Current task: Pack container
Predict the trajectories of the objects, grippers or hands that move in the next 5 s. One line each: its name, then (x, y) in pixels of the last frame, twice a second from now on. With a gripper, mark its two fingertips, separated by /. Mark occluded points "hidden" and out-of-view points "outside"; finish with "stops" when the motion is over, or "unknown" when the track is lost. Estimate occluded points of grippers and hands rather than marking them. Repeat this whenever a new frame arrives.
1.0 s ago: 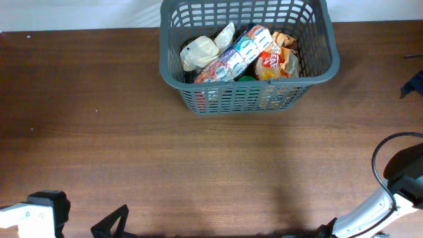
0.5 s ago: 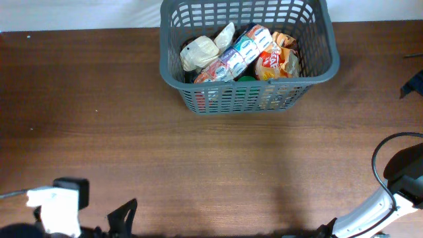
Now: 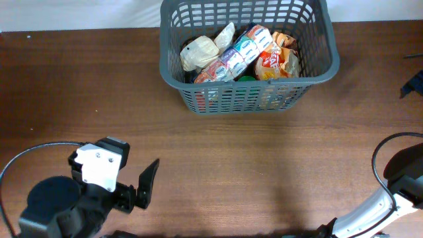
robot's left gripper: (111, 144)/(156, 159) (103, 146)/(146, 154) (98, 140)/(143, 145) (103, 137)/(146, 143) (114, 140)/(152, 146) (118, 145)/(154, 150) stops
robot's right gripper: (405, 99)/outside (405, 99)/outside (405, 99)/outside (405, 99)/outside (405, 99)/outside (405, 99)/outside (405, 99)/outside (405, 99)/outside (405, 99)/outside (406, 97)/outside outside

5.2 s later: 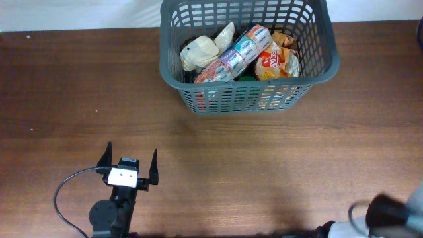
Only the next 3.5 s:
robot's right gripper: outside (399, 39)/outside (391, 86)/outside (358, 116)/(406, 121) (330, 128)/(375, 127) (323, 133)/(366, 131) (309, 135)/(346, 133) (302, 142)/(336, 141)

